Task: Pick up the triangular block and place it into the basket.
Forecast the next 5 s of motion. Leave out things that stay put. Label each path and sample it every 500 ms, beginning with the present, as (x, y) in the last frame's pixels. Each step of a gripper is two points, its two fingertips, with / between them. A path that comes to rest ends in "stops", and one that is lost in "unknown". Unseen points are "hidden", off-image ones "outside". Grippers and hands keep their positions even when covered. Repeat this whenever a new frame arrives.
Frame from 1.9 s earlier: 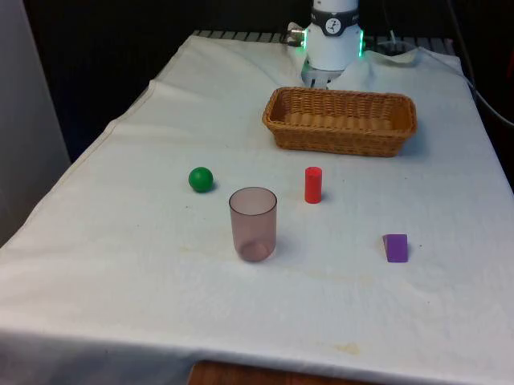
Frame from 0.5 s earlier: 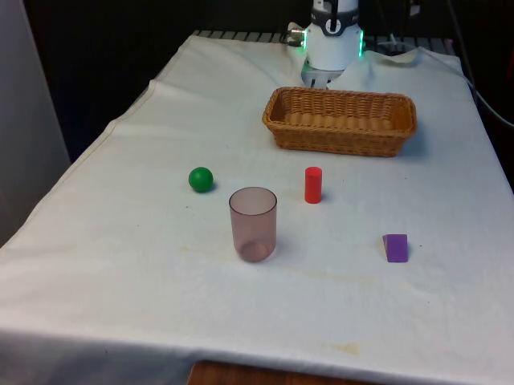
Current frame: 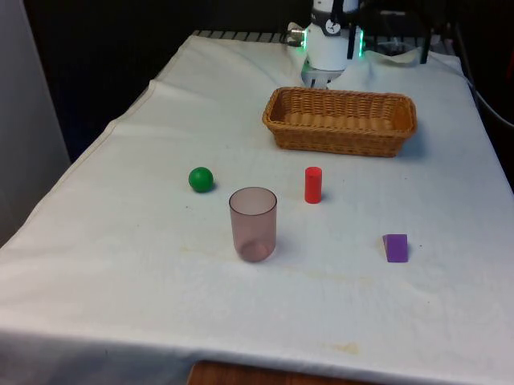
purple triangular block: (395, 247) (395, 247) (395, 247) (395, 247) (395, 247) (395, 247) (392, 247) (387, 247) (393, 228) (399, 196) (404, 153)
black two-finger gripper: (349, 59)/(423, 63) (364, 101)/(437, 107) (367, 145)/(437, 152) (368, 185)/(436, 193) (361, 209)/(428, 218) (356, 225)/(421, 233) (361, 236)/(413, 242) (371, 245)/(401, 249) (379, 228)/(406, 231) (385, 197)/(412, 200) (389, 154)/(417, 157)

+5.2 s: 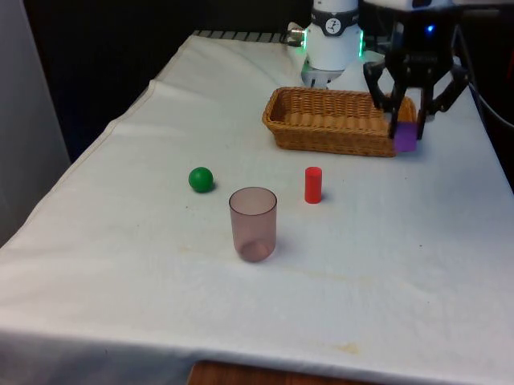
purple triangular block: (406, 136) (401, 106) (393, 88) (385, 76) (374, 72) (357, 81) (342, 91) (331, 101) (320, 111) (312, 118) (308, 121)
black two-finger gripper: (391, 137)/(419, 140) (387, 107)/(414, 109) (380, 90)/(406, 91) (373, 78)/(398, 79) (363, 75)/(385, 75) (346, 83)/(367, 84) (332, 93)/(355, 94) (322, 102)/(349, 103) (311, 112)/(344, 113) (304, 117)/(344, 118) (304, 115)/(349, 117)

